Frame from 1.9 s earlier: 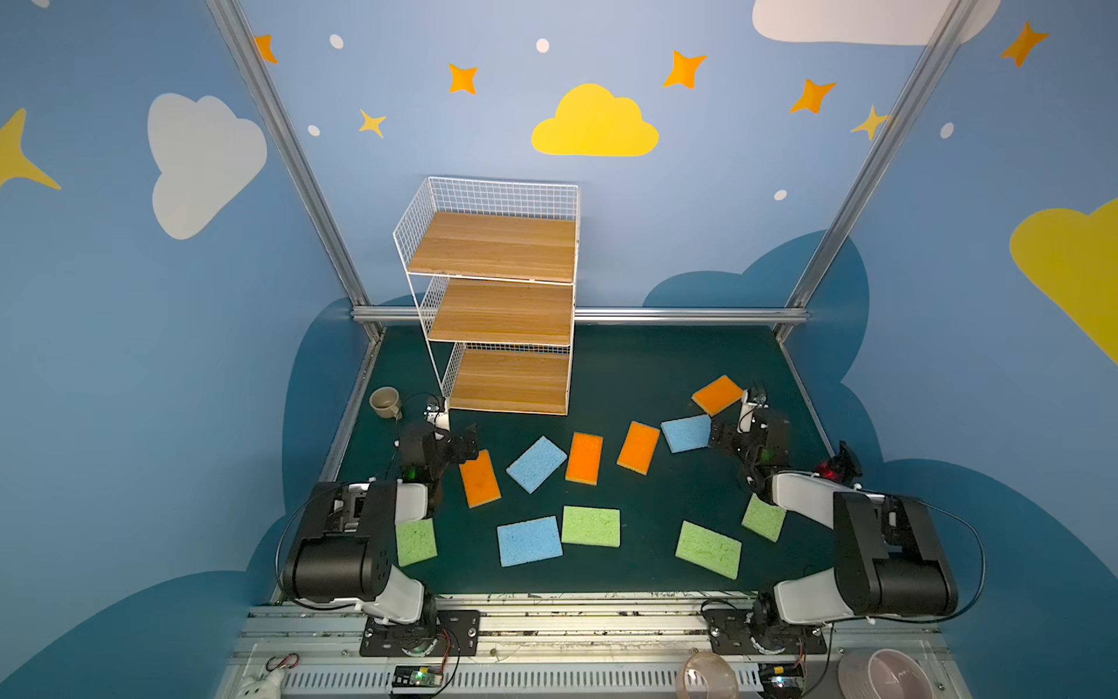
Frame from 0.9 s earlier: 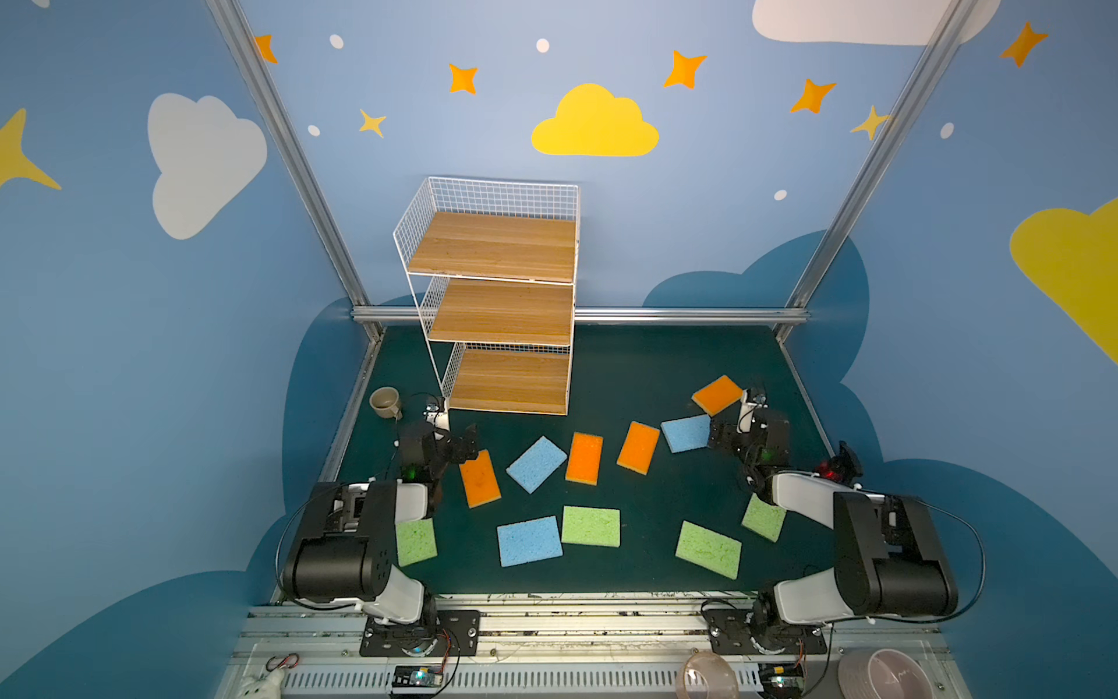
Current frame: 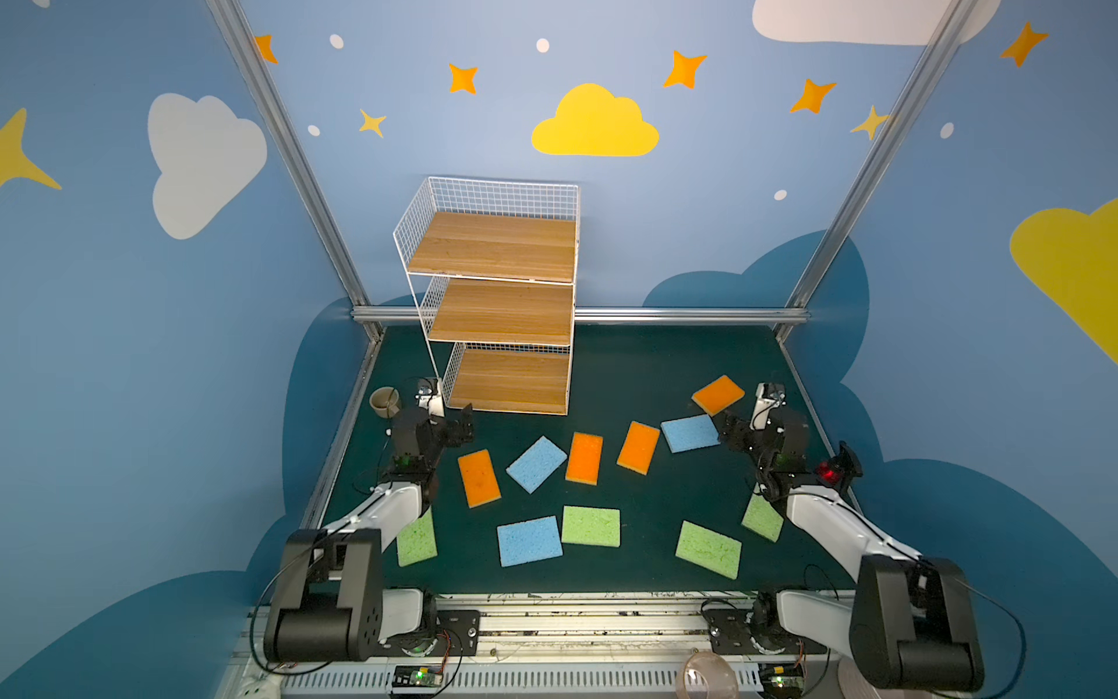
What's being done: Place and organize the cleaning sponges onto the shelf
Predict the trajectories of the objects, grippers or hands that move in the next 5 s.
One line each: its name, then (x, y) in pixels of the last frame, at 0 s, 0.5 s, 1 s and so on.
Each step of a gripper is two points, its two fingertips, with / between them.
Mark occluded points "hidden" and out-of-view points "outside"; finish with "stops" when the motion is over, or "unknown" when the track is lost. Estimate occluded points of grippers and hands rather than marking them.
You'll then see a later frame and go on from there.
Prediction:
white wire shelf with wooden boards: (498, 302) (498, 302) (498, 302) (498, 302) (496, 302) (512, 300) (562, 300) (604, 307) stops
robot's left gripper: (428, 405)/(470, 405) (400, 351)/(449, 348) (388, 325)/(425, 316) (398, 284)/(425, 280) (423, 278)/(423, 278) (437, 278)/(437, 278) (505, 282)/(505, 282) (545, 291)/(547, 291) (519, 304)/(559, 306) (510, 409)/(548, 409) (519, 455)/(554, 451)
robot's right gripper: (726, 412)/(762, 419) (670, 372)/(698, 364) (588, 340)/(610, 326) (558, 306)/(577, 293) (563, 293)/(567, 291) (580, 287)/(580, 287) (647, 288)/(647, 288) (691, 303)/(694, 302) (682, 314)/(712, 310) (688, 403)/(712, 408) (661, 458)/(676, 472)

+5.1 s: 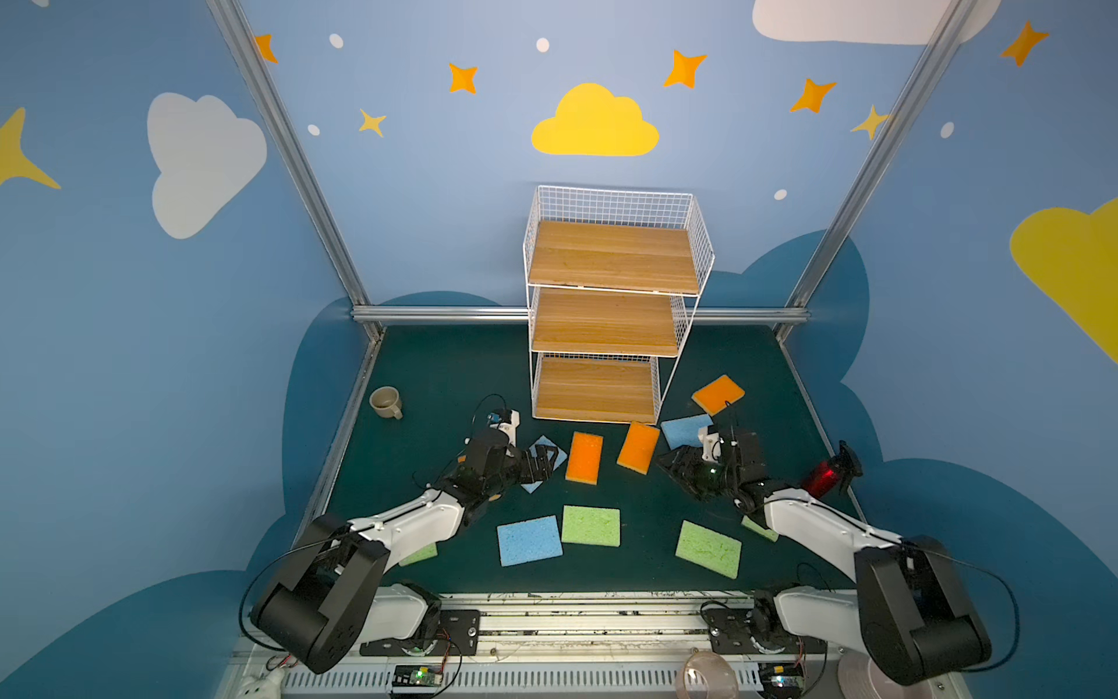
orange sponge: (639, 447) (639, 447) (639, 447) (635, 446) (603, 439) (579, 423) (567, 402) (559, 396) stops
robot's left gripper: (521, 454)/(555, 450) (518, 456)/(552, 451) (514, 454)/(549, 449) (508, 456)/(544, 450) (492, 457)/(528, 449) (485, 464)/(520, 455) (487, 466)/(522, 456) stops
robot's right gripper: (657, 459)/(670, 473) (648, 459)/(658, 469) (646, 460)/(653, 466) (648, 460)/(648, 460) (618, 458)/(618, 458) (590, 433)/(590, 433) (579, 415)/(579, 415) (574, 407)/(574, 407) (568, 405)/(568, 405) (564, 400)/(564, 400) (559, 399)/(568, 407)

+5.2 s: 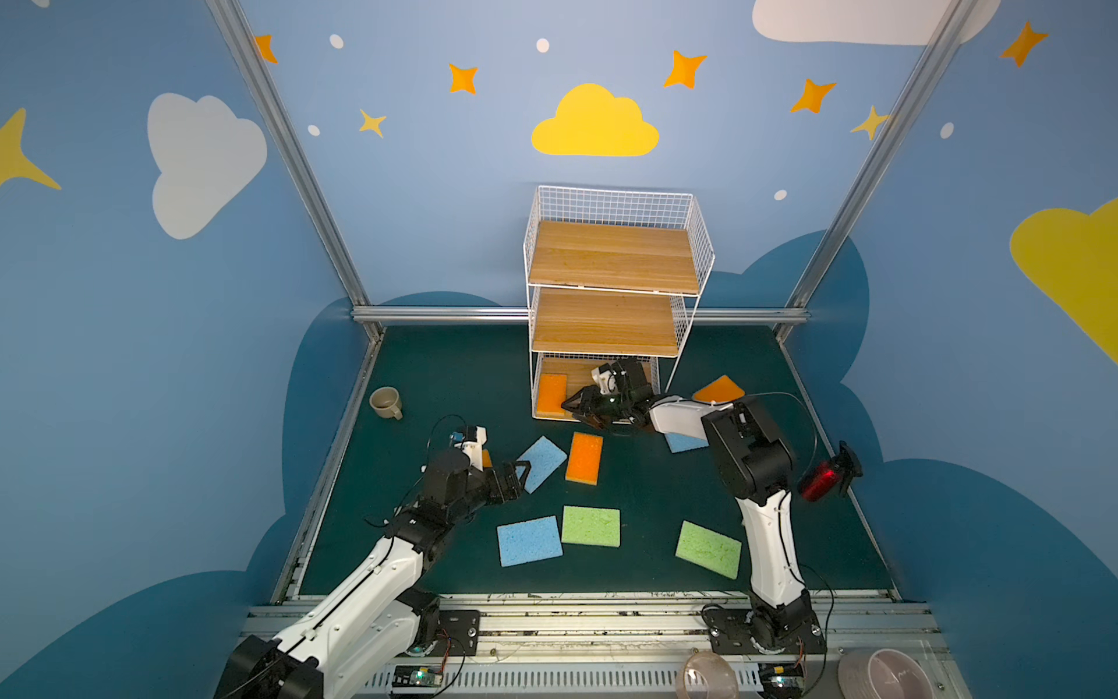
orange sponge: (585, 458) (585, 458) (585, 458) (589, 457) (593, 456) (594, 456) (591, 456) (588, 445) (585, 429) (584, 412) (583, 398)
robot's left gripper: (498, 471)/(529, 465) (529, 479)/(546, 479) (557, 477)/(573, 477) (571, 476)/(584, 475) (572, 474)/(597, 474) (546, 471)/(579, 472) (519, 473)/(557, 472) (506, 476)/(544, 473) (497, 481)/(535, 477) (490, 484)/(529, 481) (486, 489)/(525, 485)
robot's right gripper: (562, 405)/(572, 414) (575, 416)/(586, 424) (607, 441)/(619, 448) (621, 460)/(633, 467) (614, 474)/(625, 481) (610, 462)/(620, 467) (605, 467)/(609, 469) (604, 462)/(604, 462) (598, 439)/(598, 439) (591, 414)/(591, 414) (595, 408)/(595, 408)

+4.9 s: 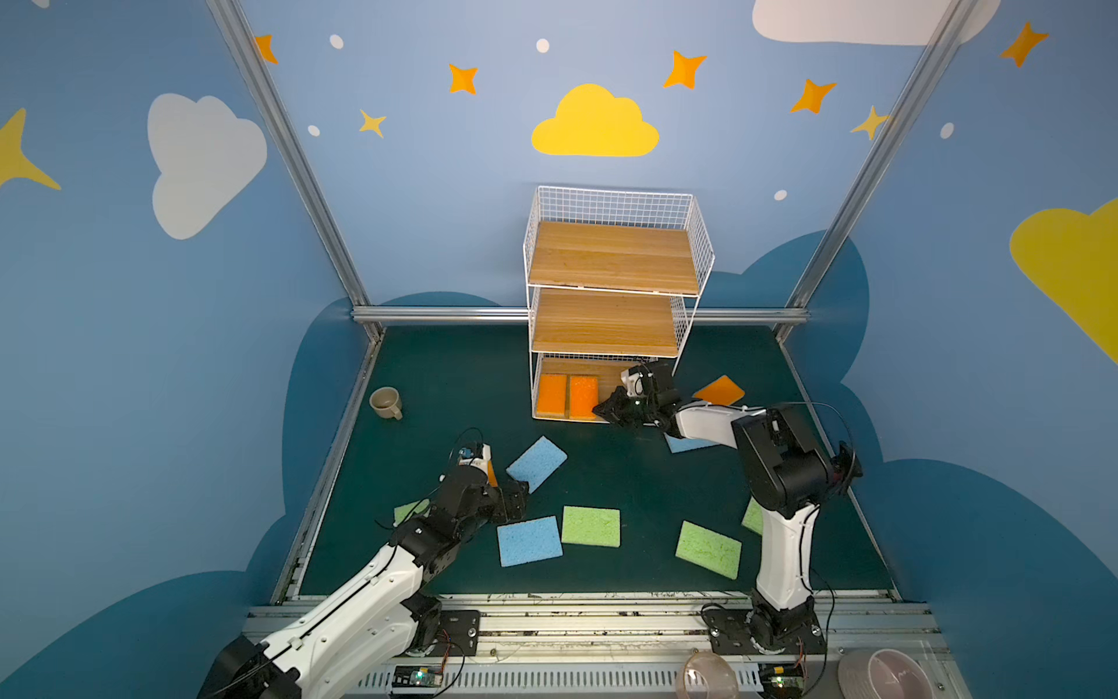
orange sponge: (479, 479) (479, 479) (479, 479) (479, 479) (479, 478) (481, 474) (503, 459) (571, 452) (610, 455) stops
robot's left gripper: (486, 489)/(525, 485) (478, 487)/(517, 478) (472, 487)/(510, 475) (468, 494)/(503, 479) (459, 507)/(488, 491) (469, 497)/(481, 491) (488, 471)/(488, 471) (559, 469)/(559, 469) (592, 470)/(602, 467) (582, 458)/(618, 452) (545, 475)/(584, 471)
robot's right gripper: (594, 409)/(594, 409) (593, 408)/(593, 408) (589, 408)/(589, 408) (581, 400)/(591, 412) (589, 411)/(601, 423) (601, 421)/(613, 432) (618, 431)/(629, 442) (649, 441)/(658, 453) (665, 456)/(674, 468) (648, 475)/(657, 484) (627, 482)/(637, 490)

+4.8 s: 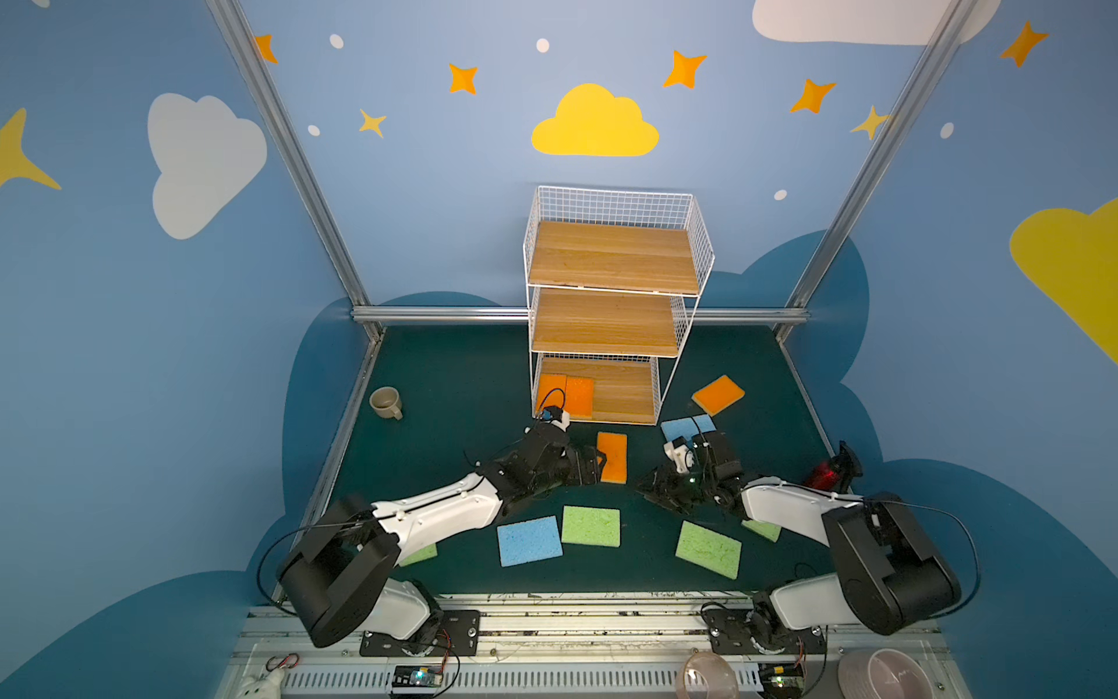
orange sponge: (611, 458) (611, 458) (610, 456) (609, 434) (607, 416) (606, 407) stops
robot's left gripper: (565, 461)/(603, 457) (532, 479)/(572, 474) (522, 478)/(561, 473) (514, 479)/(553, 473) (505, 485)/(545, 480) (501, 484)/(541, 479) (498, 486)/(538, 481) (496, 486)/(536, 480) stops
robot's right gripper: (635, 486)/(645, 495) (622, 477)/(632, 485) (621, 474)/(621, 475) (620, 457)/(620, 457) (619, 430)/(619, 430) (616, 424)/(616, 424) (620, 421)/(620, 421) (619, 413)/(619, 413) (618, 413)/(618, 413) (612, 410)/(624, 416) (611, 409)/(628, 416)

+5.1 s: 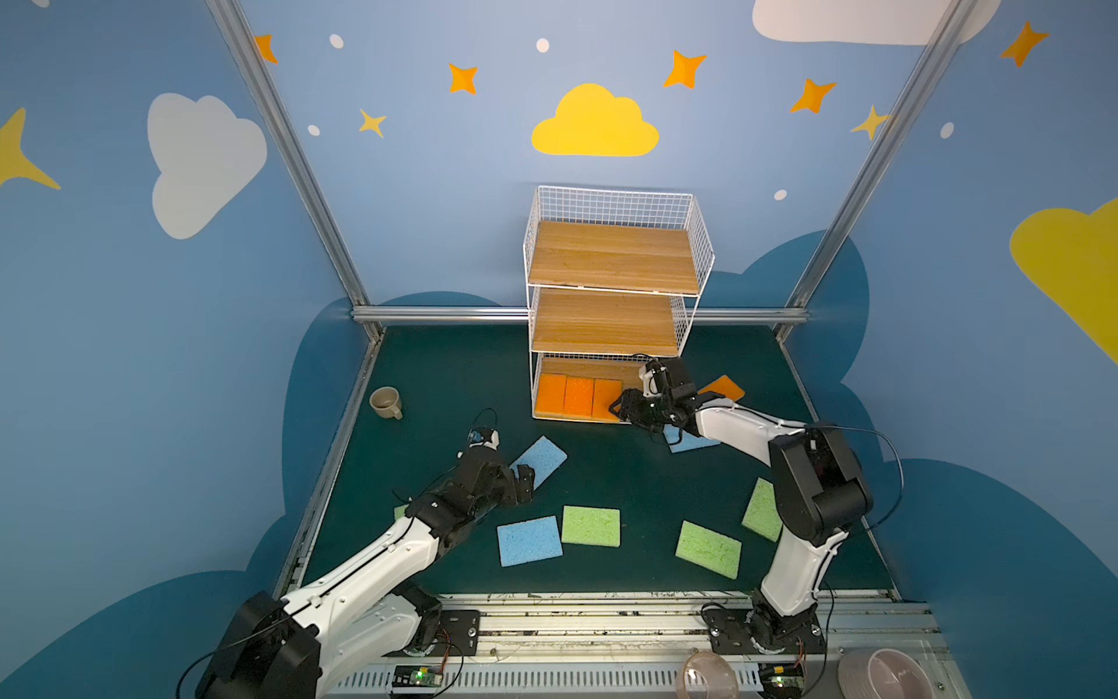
orange sponge: (718, 395) (718, 395) (718, 395) (718, 395) (716, 395) (714, 394) (714, 401) (708, 425) (649, 460) (622, 477) (622, 477)
robot's left gripper: (491, 479)/(531, 473) (491, 488)/(531, 483) (510, 476)/(548, 471) (526, 452)/(563, 448) (532, 445)/(569, 440) (532, 446)/(569, 441) (527, 449)/(563, 444) (511, 467)/(550, 463) (510, 481)/(548, 476) (510, 486)/(548, 481) (567, 473)/(568, 473)
robot's right gripper: (611, 408)/(628, 416) (636, 446)/(653, 453) (705, 432)/(721, 446) (731, 400)/(742, 415) (723, 392)/(733, 405) (721, 397)/(723, 400) (724, 402)/(724, 403) (725, 431)/(725, 431) (656, 470)/(656, 470) (648, 465)/(665, 471) (653, 496)/(660, 501)

